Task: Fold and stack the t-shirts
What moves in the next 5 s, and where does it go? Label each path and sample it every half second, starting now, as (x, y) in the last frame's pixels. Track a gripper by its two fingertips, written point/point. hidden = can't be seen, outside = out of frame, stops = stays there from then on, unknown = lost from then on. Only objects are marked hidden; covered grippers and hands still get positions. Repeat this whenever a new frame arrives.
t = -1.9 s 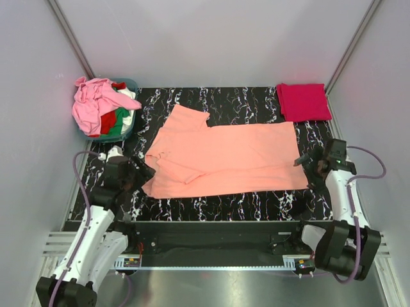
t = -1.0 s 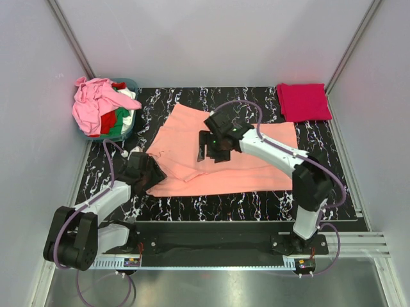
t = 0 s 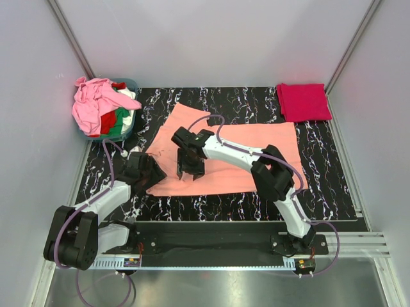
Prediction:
robot's left gripper: (155, 181)/(165, 175) (155, 181)/(165, 175) (155, 181)/(165, 175) (155, 181)/(165, 175) (155, 181)/(165, 175) (155, 181)/(165, 175) (154, 182)/(163, 176) (164, 164)/(173, 159) (166, 164)/(175, 159) (150, 156)/(165, 149) (150, 195)/(165, 187)
robot's right gripper: (181, 178)/(194, 179) (187, 181)/(195, 181) (189, 178)/(189, 178) (193, 163)/(193, 163) (198, 159)/(198, 159) (203, 162)/(205, 163) (203, 140)/(221, 148) (242, 155)/(260, 162) (256, 167)/(273, 175) (257, 151)/(275, 161) (278, 180)/(291, 196)

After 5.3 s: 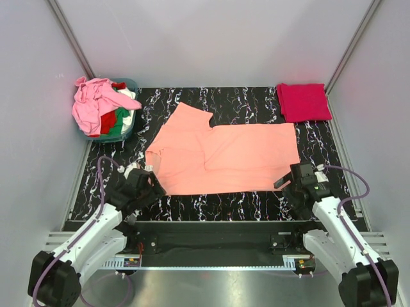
salmon pink t-shirt: (222, 157) (222, 157) (221, 157) (221, 157) (220, 163) (219, 170) (219, 174) stops
robot's left gripper: (149, 200)/(164, 191) (149, 197)/(165, 188) (150, 193)/(160, 186) (151, 189)/(151, 189) (148, 184)/(148, 184) (143, 200)/(149, 195) (133, 199)/(149, 187) (131, 171)/(150, 162) (122, 135)/(145, 129) (114, 125)/(135, 116) (115, 121)/(135, 111)
robot's right gripper: (276, 187)/(289, 204) (290, 183)/(298, 199) (295, 185)/(298, 192) (294, 186)/(294, 186) (300, 181)/(300, 181) (300, 182)/(305, 197) (301, 168)/(310, 189) (275, 162)/(287, 176) (255, 177)/(267, 185) (228, 195)/(246, 196) (226, 191)/(244, 191)

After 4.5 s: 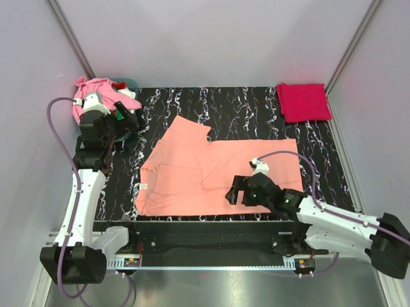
robot's left gripper: (113, 125)/(134, 115) (116, 120)/(136, 111) (144, 105)/(159, 99) (168, 117)/(183, 114) (170, 118)/(184, 115) (178, 119)/(183, 118) (178, 121)/(178, 121) (175, 120)/(175, 120) (175, 127)/(175, 127) stops
robot's right gripper: (227, 196)/(245, 196) (226, 191)/(245, 191) (227, 191)/(245, 191) (230, 188)/(247, 189) (231, 187)/(248, 189) (231, 186)/(247, 189) (231, 185)/(247, 188) (237, 180)/(253, 185) (237, 183)/(253, 188) stops

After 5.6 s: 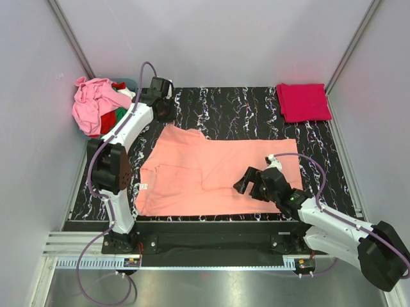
robot's left gripper: (172, 121)/(172, 121) (172, 121)/(172, 121) (171, 121)/(171, 121) (171, 121)/(171, 121) (169, 120)/(169, 120) (166, 119)/(166, 119) stops
robot's right gripper: (235, 186)/(251, 191) (234, 185)/(251, 190) (237, 175)/(253, 180) (275, 124)/(292, 135) (287, 121)/(302, 134) (290, 121)/(304, 133) (292, 123)/(306, 136) (290, 129)/(302, 140) (290, 134)/(298, 141) (291, 137)/(296, 142) (293, 141)/(293, 141)

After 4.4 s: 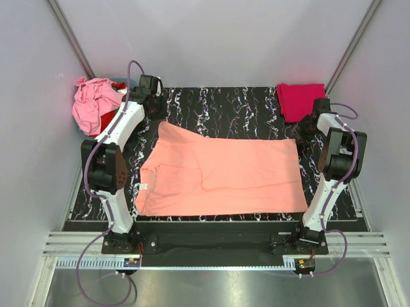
salmon pink t-shirt: (219, 175) (219, 175) (219, 175) (219, 175) (219, 175) (219, 175) (221, 179) (221, 184) (220, 187) stops
robot's left gripper: (165, 119)/(165, 119) (164, 119)/(164, 119) (164, 119)/(164, 119) (165, 122)/(165, 122) (171, 115)/(171, 115) (167, 123)/(167, 123) (161, 138)/(161, 138) (156, 155)/(156, 155) (151, 166)/(151, 166) (144, 179)/(155, 175) (147, 179)/(157, 175)
robot's right gripper: (291, 137)/(297, 142) (293, 141)/(294, 141) (294, 141)/(294, 141) (296, 140)/(296, 140) (294, 144)/(294, 144) (294, 141)/(294, 141) (295, 153)/(295, 153) (303, 158)/(303, 158) (302, 167)/(302, 167) (309, 175)/(313, 185) (310, 170)/(314, 182)

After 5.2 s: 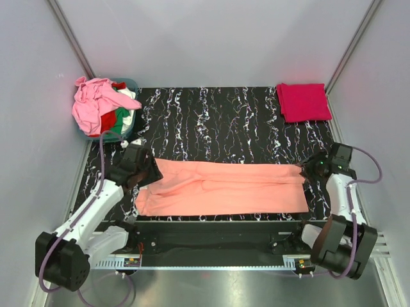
salmon pink t-shirt: (220, 188) (220, 188) (217, 189) (213, 184) (205, 177) (205, 177) (205, 177) (205, 175) (204, 161) (201, 154) (201, 154)
robot's left gripper: (152, 179)/(161, 176) (156, 189)/(164, 186) (159, 190)/(161, 189) (172, 157)/(174, 156) (198, 113)/(215, 114) (174, 105)/(193, 107) (189, 126)/(201, 128) (193, 131)/(204, 131) (183, 106)/(199, 103) (183, 61)/(202, 59) (178, 103)/(197, 101)
robot's right gripper: (296, 164)/(301, 172) (278, 172)/(281, 176) (278, 179)/(278, 179) (259, 195)/(259, 195) (202, 216)/(213, 218) (224, 173)/(232, 175) (223, 177)/(226, 178) (235, 182)/(245, 184) (245, 185)/(258, 187) (241, 193)/(256, 194) (237, 199)/(245, 199)

